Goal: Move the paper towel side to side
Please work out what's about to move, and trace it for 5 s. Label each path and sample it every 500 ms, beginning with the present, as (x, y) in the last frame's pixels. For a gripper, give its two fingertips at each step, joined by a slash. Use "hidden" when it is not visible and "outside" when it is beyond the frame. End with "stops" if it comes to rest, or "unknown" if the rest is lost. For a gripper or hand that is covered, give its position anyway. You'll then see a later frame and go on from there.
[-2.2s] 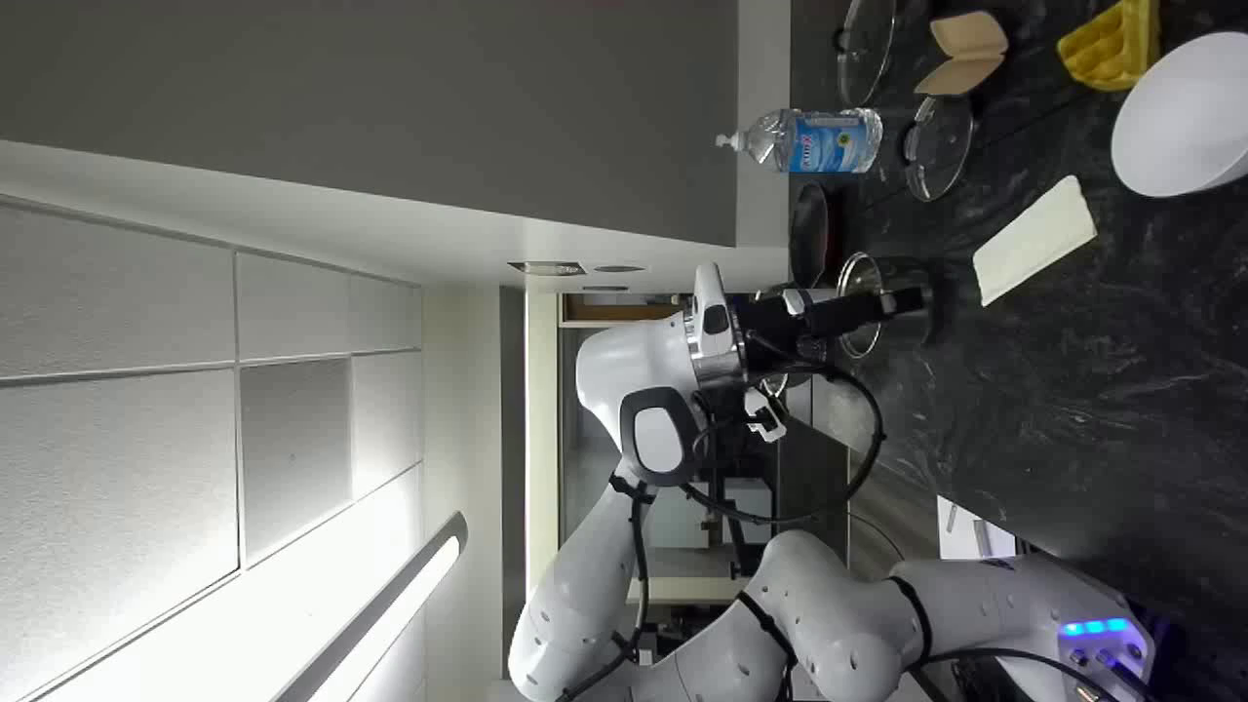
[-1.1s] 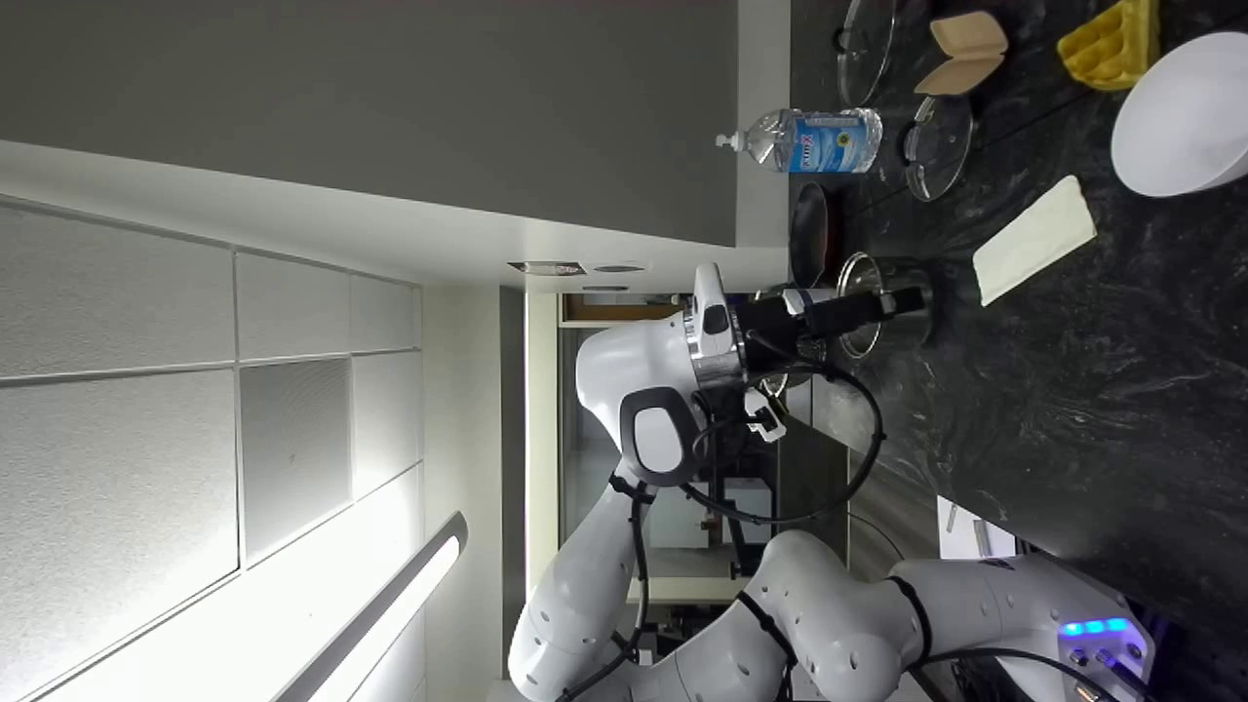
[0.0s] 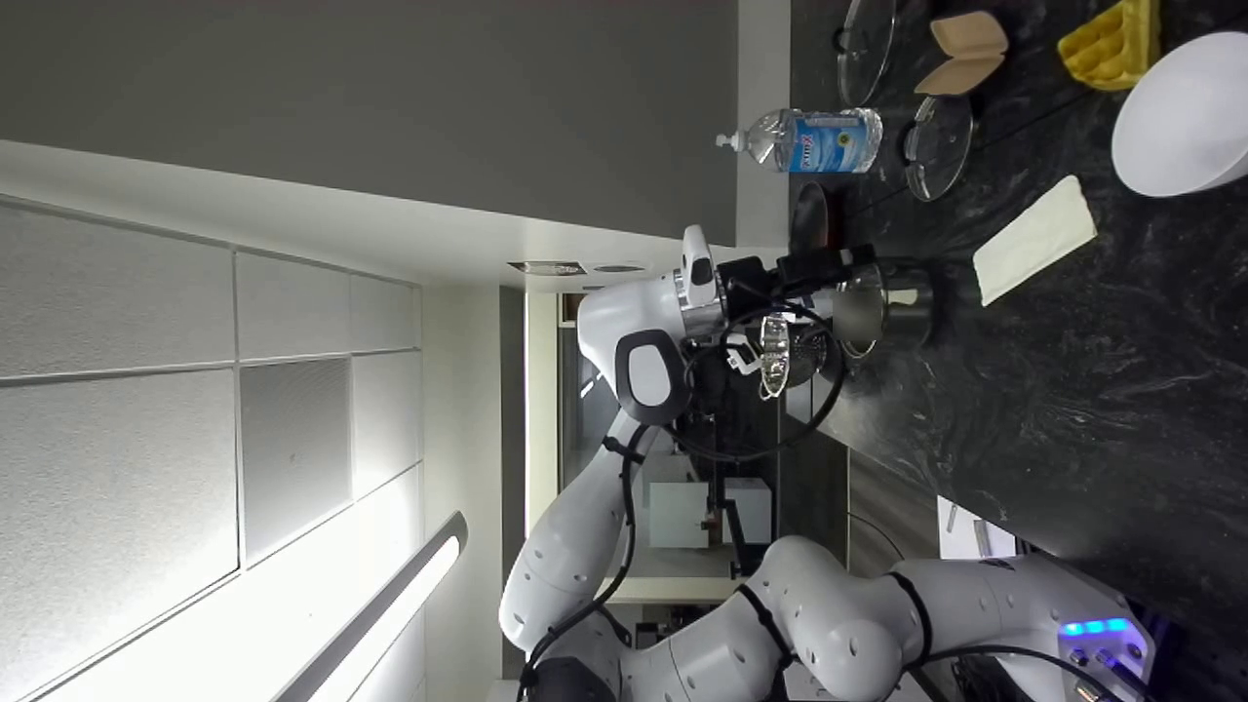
gripper: (871, 253)/(851, 272) (879, 233)/(852, 253) (909, 233)/(877, 248) (924, 241)/(891, 249) (944, 254)/(908, 257) (974, 284)/(936, 282) (985, 285)/(945, 285) (993, 284)/(951, 281) (1002, 282)/(960, 276) (1023, 279)/(977, 273) (1038, 274)/(998, 271)

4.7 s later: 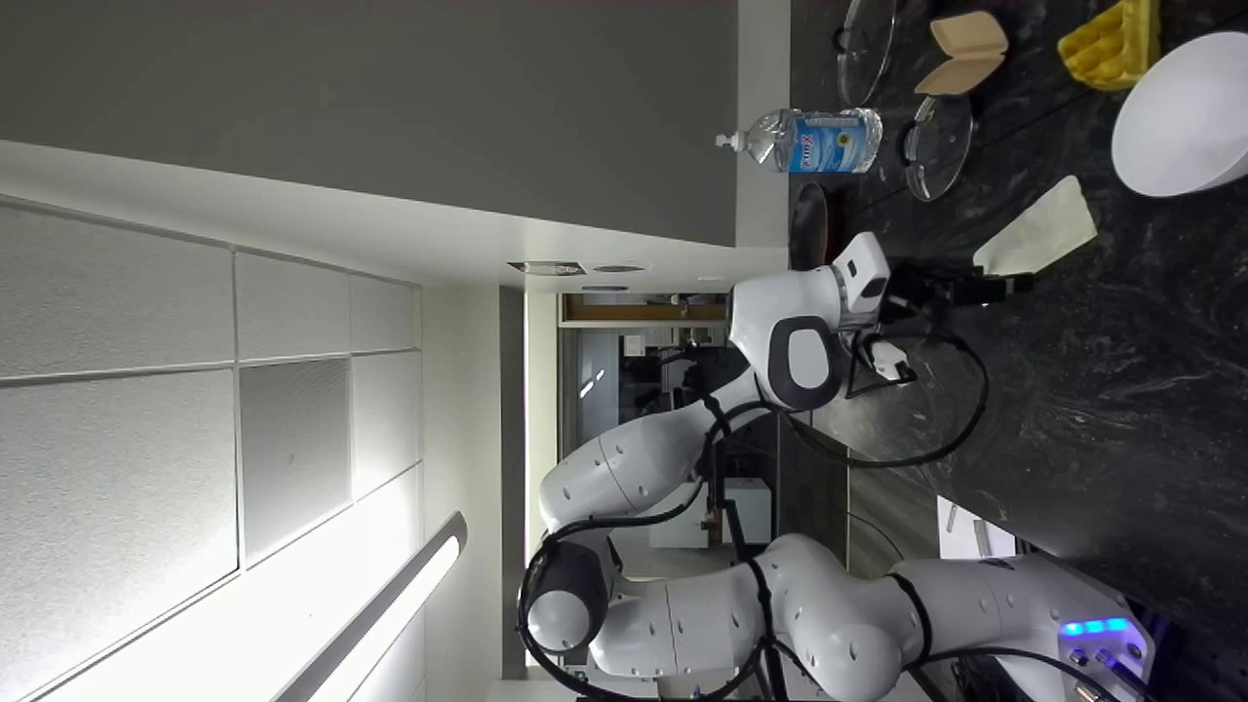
white paper towel: (1035, 240) (1041, 234) (1036, 234) (1011, 249) (987, 263) (1012, 253) (1041, 242) (1044, 244) (1005, 253) (1008, 234) (1055, 205)
gripper: (1029, 280)/(983, 274) (1038, 270)/(1005, 269) (1031, 265)/(1026, 265) (1029, 265)/(1024, 266) (989, 289)/(985, 291) (990, 288)/(986, 289) (1042, 279)/(1037, 279) (1047, 280)/(1042, 280) (1002, 285)/(998, 286) (993, 257)/(989, 258) (1044, 242)/(1040, 242)

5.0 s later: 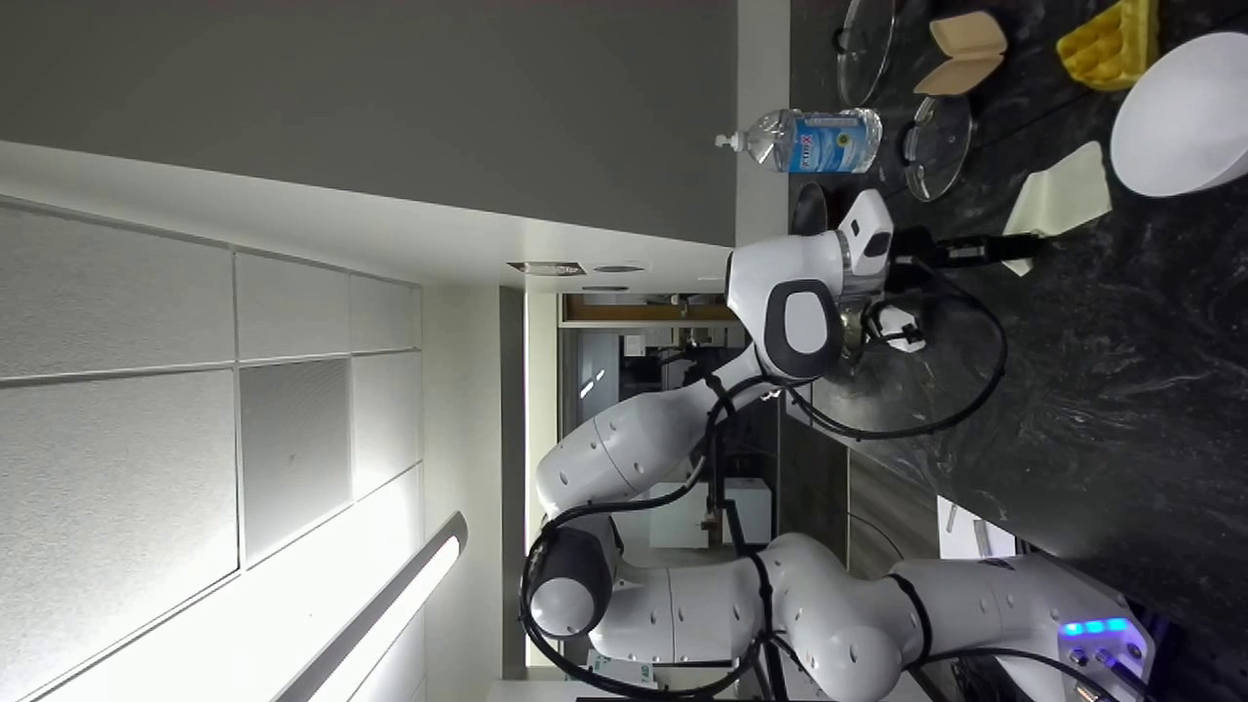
white paper towel: (1055, 205) (1034, 215) (991, 220) (1024, 189) (1013, 193) (1000, 199) (996, 199) (1025, 170) (1053, 153) (1029, 159) (988, 175)
gripper: (1044, 242)/(1040, 242) (1028, 249)/(1024, 250) (987, 249)/(985, 252) (1016, 223)/(1012, 225) (1058, 222)/(1053, 224) (1017, 233)/(1014, 235) (989, 229)/(987, 232) (1032, 207)/(1029, 210) (1062, 192)/(1058, 194) (1023, 194)/(1019, 196) (977, 207)/(975, 210)

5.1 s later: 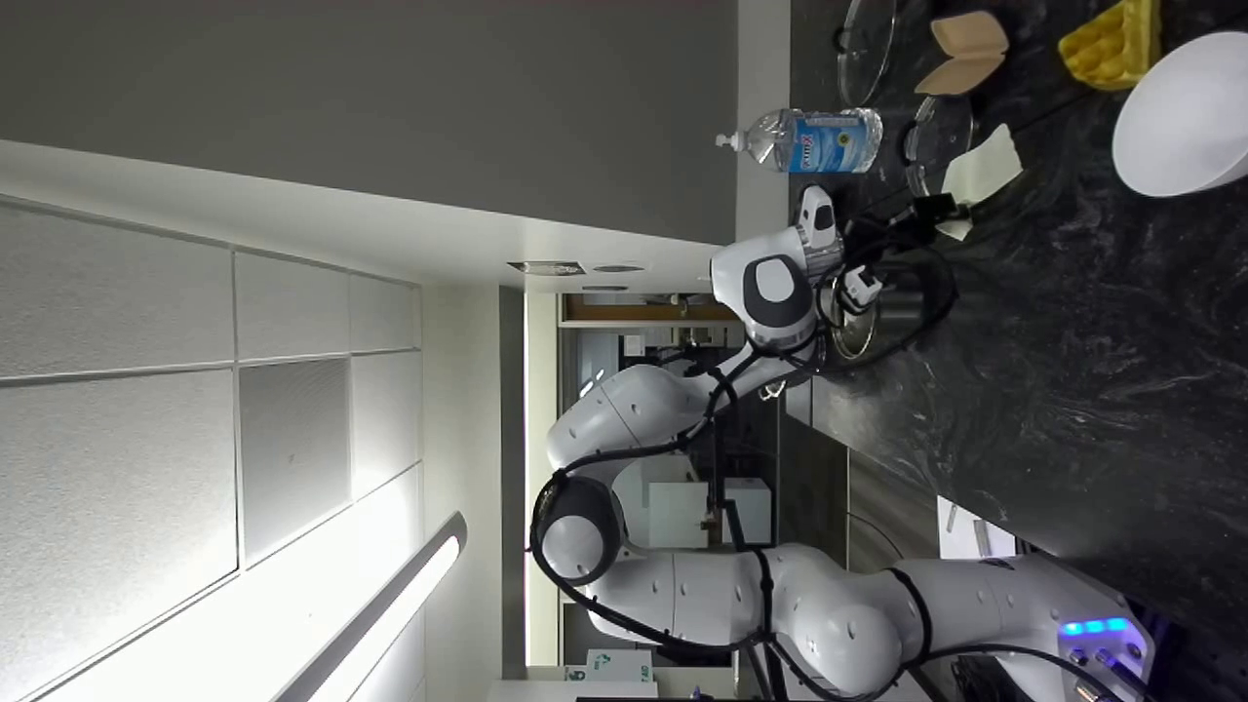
white paper towel: (977, 179) (1005, 165) (1033, 150) (1055, 136) (1004, 136) (990, 138) (1001, 137) (1012, 140) stops
gripper: (972, 209)/(970, 212) (996, 197)/(994, 200) (1070, 174)/(1066, 176) (1050, 168)/(1046, 171) (983, 166)/(981, 169) (985, 164)/(982, 167) (1001, 162)/(997, 164) (1003, 169)/(991, 173) (1004, 172)/(970, 182) (977, 187)/(943, 197) (910, 214)/(887, 222)

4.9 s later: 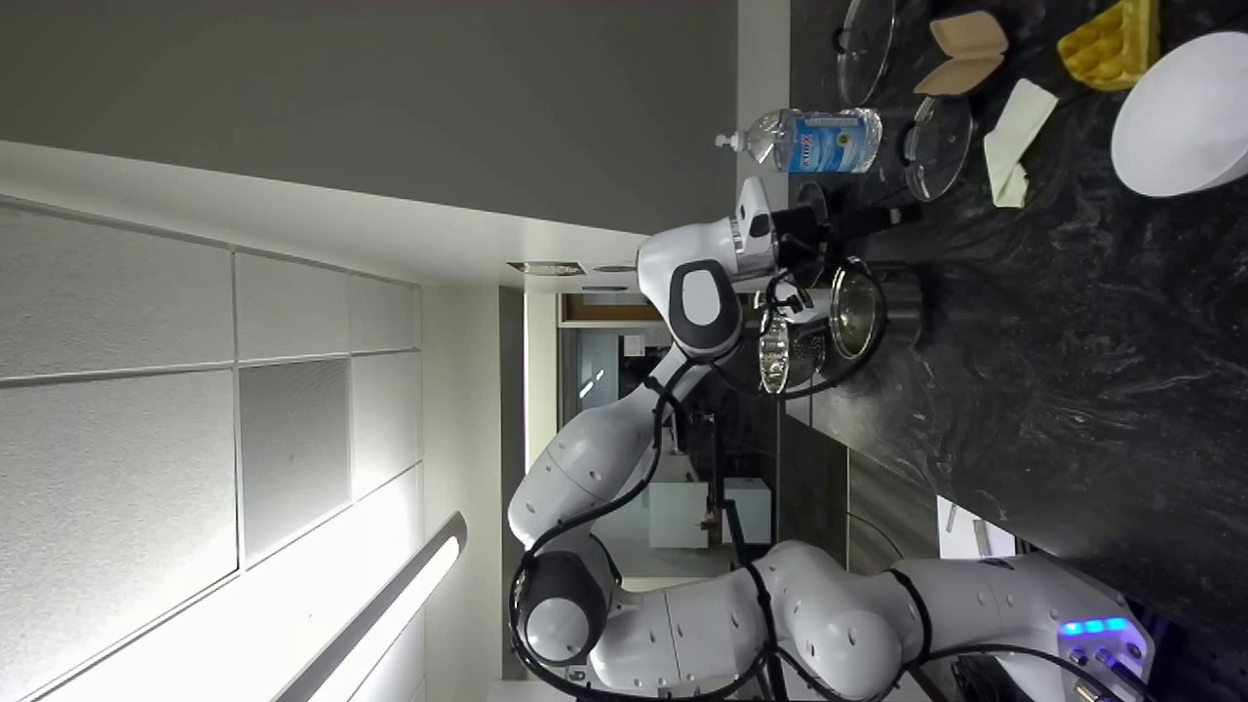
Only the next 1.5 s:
gripper: (919, 210)/(894, 219) (877, 256)/(858, 259) (874, 302)/(854, 299) (873, 309)/(854, 306)

